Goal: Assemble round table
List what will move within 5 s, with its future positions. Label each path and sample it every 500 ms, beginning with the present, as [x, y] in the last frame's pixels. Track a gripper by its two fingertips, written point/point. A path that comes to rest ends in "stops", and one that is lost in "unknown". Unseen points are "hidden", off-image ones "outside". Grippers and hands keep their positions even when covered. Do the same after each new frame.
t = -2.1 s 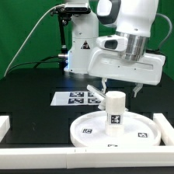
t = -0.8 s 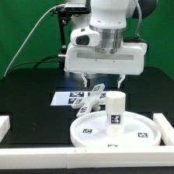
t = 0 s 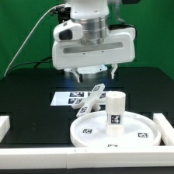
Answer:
gripper: [82, 82]/[107, 79] [74, 83]/[98, 78] [79, 85]/[102, 77] [87, 87]/[110, 79] [82, 93]/[104, 82] [77, 94]/[100, 83] [78, 97]/[99, 85] [77, 98]/[98, 86] [78, 102]/[99, 89] [77, 103]/[98, 90] [77, 104]/[97, 92]

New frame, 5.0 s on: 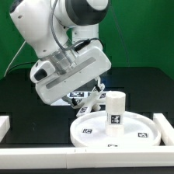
white cross-shaped table base: [91, 101] [92, 101] [94, 100] [96, 100] stops
gripper: [77, 104]/[97, 92] [77, 107]/[98, 95] [77, 105]/[98, 94] [78, 103]/[99, 94] [84, 98]/[108, 93] [81, 99]/[105, 95] [85, 93]/[110, 89] [85, 93]/[109, 91] [86, 94]/[110, 93] [87, 98]/[110, 97] [86, 99]/[109, 98]

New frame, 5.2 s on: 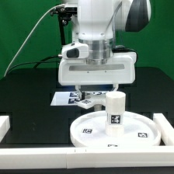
white cross-shaped table base: [98, 100] [101, 93] [105, 86] [109, 77] [111, 71] [114, 66] [112, 72] [114, 75] [116, 79] [116, 85] [115, 89]
gripper: [85, 99]/[109, 98] [87, 100]/[106, 100] [93, 95]/[109, 94] [101, 77]/[118, 75] [102, 68]/[121, 66] [103, 63]/[123, 61] [100, 72]/[122, 70] [102, 72]/[123, 71] [105, 79]/[126, 78] [105, 85]/[125, 83] [103, 90]/[124, 89]

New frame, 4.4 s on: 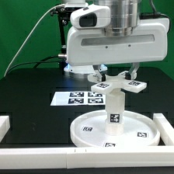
white cross-shaped table base: [116, 84] [115, 88] [115, 90] [116, 90] stops
gripper: [105, 83]/[126, 81] [103, 90]/[124, 89] [103, 90]/[124, 90] [109, 88]/[124, 93] [108, 88]/[124, 94] [108, 78]/[132, 82] [106, 80]/[137, 80] [102, 82]/[130, 79] [99, 88]/[125, 84] [101, 93]/[128, 88] [105, 92]/[123, 89]

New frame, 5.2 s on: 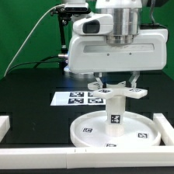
gripper: [105, 92]/[125, 90] [107, 91]/[126, 93] [109, 90]/[121, 94] [106, 88]/[124, 92] [104, 81]/[133, 81] [102, 84]/[133, 81] [102, 86]/[126, 82] [104, 87]/[127, 83] [102, 93]/[125, 89] [105, 92]/[122, 90] [105, 92]/[126, 92]

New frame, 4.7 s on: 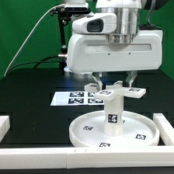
gripper: [105, 92]/[123, 90] [105, 91]/[126, 92] [108, 90]/[123, 94] [111, 89]/[120, 94] [110, 79]/[132, 83] [105, 80]/[136, 79] [103, 82]/[133, 79] [103, 86]/[130, 82] [102, 93]/[128, 89] [105, 93]/[125, 91] [106, 93]/[127, 93]

